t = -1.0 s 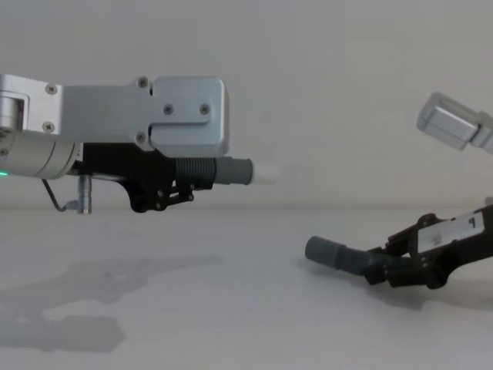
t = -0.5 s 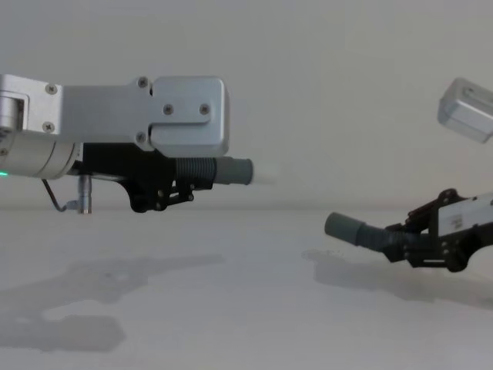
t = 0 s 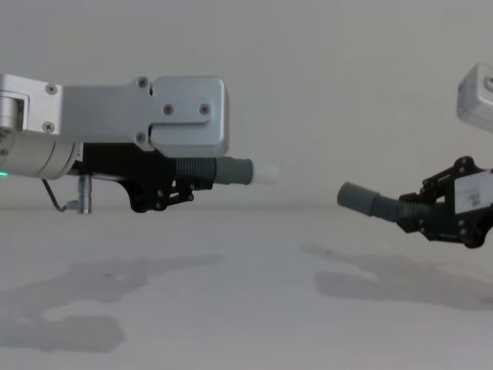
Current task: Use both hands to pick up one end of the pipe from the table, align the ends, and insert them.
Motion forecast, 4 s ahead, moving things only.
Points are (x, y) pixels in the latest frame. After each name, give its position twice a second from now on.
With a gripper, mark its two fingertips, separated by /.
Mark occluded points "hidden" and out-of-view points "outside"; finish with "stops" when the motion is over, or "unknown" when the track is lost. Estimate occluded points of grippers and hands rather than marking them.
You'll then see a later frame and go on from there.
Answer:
gray corrugated pipe with socket end: (387, 207) (381, 182) (363, 174) (344, 183) (339, 182) (338, 178) (331, 174) (328, 171) (324, 169)
robot's right gripper: (399, 223)/(400, 204) (395, 198)/(395, 177) (376, 186)/(372, 164) (357, 199)/(349, 177) (353, 194)/(345, 172) (353, 191)/(345, 170) (345, 183)/(336, 161) (340, 178)/(332, 156) (339, 180)/(331, 158)

